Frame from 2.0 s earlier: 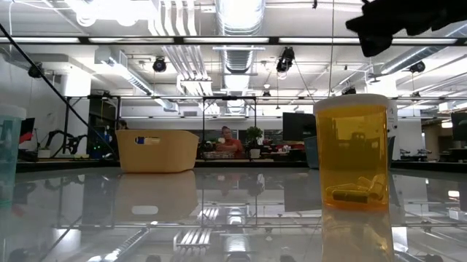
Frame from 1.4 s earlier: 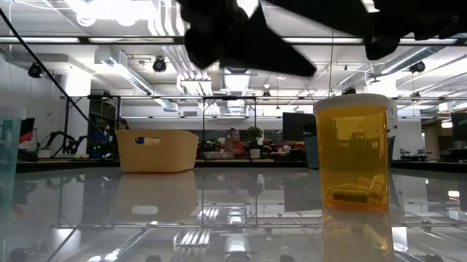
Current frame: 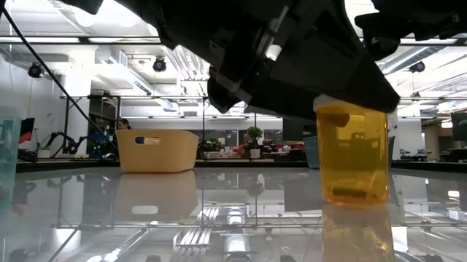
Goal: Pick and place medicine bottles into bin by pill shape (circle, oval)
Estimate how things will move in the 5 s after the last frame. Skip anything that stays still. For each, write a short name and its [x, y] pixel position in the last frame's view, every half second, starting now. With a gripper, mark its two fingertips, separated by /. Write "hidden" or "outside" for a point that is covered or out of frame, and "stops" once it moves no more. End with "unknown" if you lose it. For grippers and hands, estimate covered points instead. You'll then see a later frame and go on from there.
amber pill bottle: [353, 149] [271, 64] [207, 45] [167, 69] [150, 89] [144, 111] [148, 126] [151, 136] [150, 144] [149, 151] [148, 154]
robot's left gripper: [340, 112]/[374, 97] [276, 48]/[290, 32] [208, 26]/[212, 16] [168, 63]/[173, 60] [152, 75]/[158, 71] [148, 100]/[152, 96] [153, 115]/[160, 112] [155, 127]/[161, 126] [154, 134]/[161, 134] [159, 118]/[167, 117] [185, 59]/[190, 51]
robot's right gripper: [375, 2]/[358, 17] [370, 7]/[355, 21] [359, 6]/[347, 20] [327, 24]/[324, 31] [321, 36]/[320, 41] [321, 36]/[320, 41] [321, 37]/[320, 42] [321, 37]/[320, 42] [321, 37]/[320, 42] [321, 36]/[320, 42] [320, 38]/[319, 46]

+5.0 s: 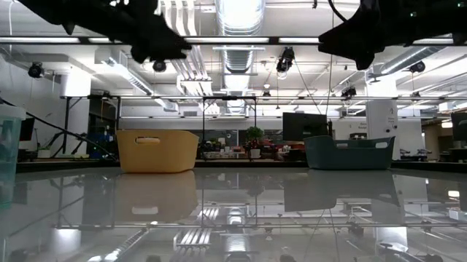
robot's left gripper: [185, 59]/[190, 51] [196, 41]/[200, 34] [196, 43]/[200, 37] stops
robot's right gripper: [320, 38]/[319, 46] [329, 26]/[329, 39] [379, 48]/[385, 64] outside outside outside outside outside outside outside outside

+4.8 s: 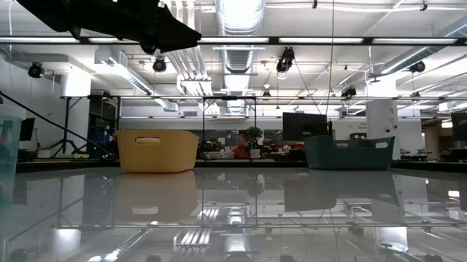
white pill bottle: hidden hidden hidden [319, 59] [322, 90] [338, 108] [354, 120] [360, 135] [362, 145] [361, 150] [360, 153]
robot's left gripper: [196, 44]/[200, 38] [198, 48]/[201, 42] [198, 47]/[202, 42] [193, 63]/[196, 58] [192, 48]/[197, 50] [187, 38]/[194, 43] stops
robot's right gripper: outside outside outside [320, 39]/[327, 46] [319, 87]/[325, 90] [340, 106]/[346, 108] [352, 113]/[359, 115] [355, 129]/[362, 130] [359, 140]/[366, 140] [358, 144]/[365, 145] [355, 139]/[365, 140]

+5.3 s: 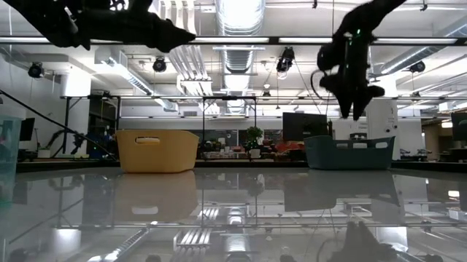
translucent teal pill bottle: [4, 155] [4, 155] [4, 155] [4, 155] [4, 155] [4, 155] [4, 155] [4, 155] [6, 155] [69, 99] [175, 59]
robot's left gripper: [186, 34]/[194, 38] [194, 21]/[199, 15] outside outside outside outside outside [2, 159]/outside [8, 162]/outside [74, 114]/[69, 112] [175, 66]/[176, 64]
robot's right gripper: [346, 118]/[356, 119] [318, 58]/[323, 65] [314, 40]/[315, 50] [315, 50]/[315, 60] [314, 50]/[314, 60] [314, 50]/[314, 60] [314, 50]/[314, 60] [314, 50]/[314, 60] [314, 50]/[314, 60] [314, 50]/[313, 60] [303, 39]/[299, 51]

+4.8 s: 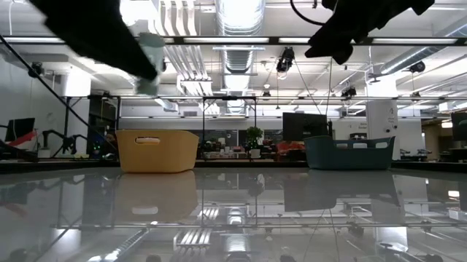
translucent teal pill bottle: [150, 64] [214, 52] [235, 46] [236, 46] [236, 46] [236, 47] [237, 47] [259, 71] [315, 105] [341, 124] [340, 135]
robot's left gripper: [148, 77]/[149, 74] [213, 63]/[214, 60] [235, 55]/[238, 52] [236, 55]/[239, 52] [236, 56]/[238, 53] [236, 56]/[238, 53] [233, 55]/[238, 48] [206, 48]/[210, 42] [193, 54]/[198, 51] stops
robot's right gripper: [310, 44]/[307, 54] [285, 29]/[279, 42] [256, 12]/[250, 25] [234, 24]/[230, 36] [230, 23]/[226, 35] [229, 26]/[227, 34] [229, 26]/[227, 33] [248, 57]/[250, 61] [310, 94]/[316, 95] [336, 116]/[343, 117] [333, 128]/[341, 129]

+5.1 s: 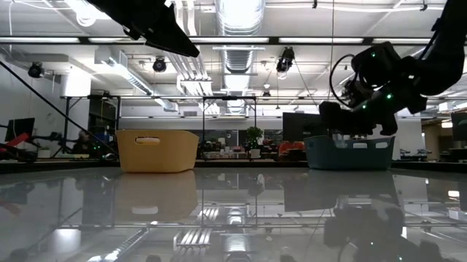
translucent teal pill bottle: [339, 137] [341, 146] [342, 153] stops
robot's left gripper: [189, 54]/[196, 54] [189, 53]/[196, 54] [190, 52]/[196, 53] [192, 49]/[200, 48] [194, 46]/[202, 44] [195, 44]/[203, 42] [195, 44]/[203, 41] [196, 43]/[204, 40] [202, 29]/[212, 22] [204, 24]/[215, 16] [205, 21]/[216, 12]
robot's right gripper: [332, 130]/[340, 131] [330, 139]/[340, 139] [327, 135]/[341, 135] [326, 110]/[338, 112] [330, 73]/[338, 83] [380, 36]/[387, 62] outside outside outside outside outside

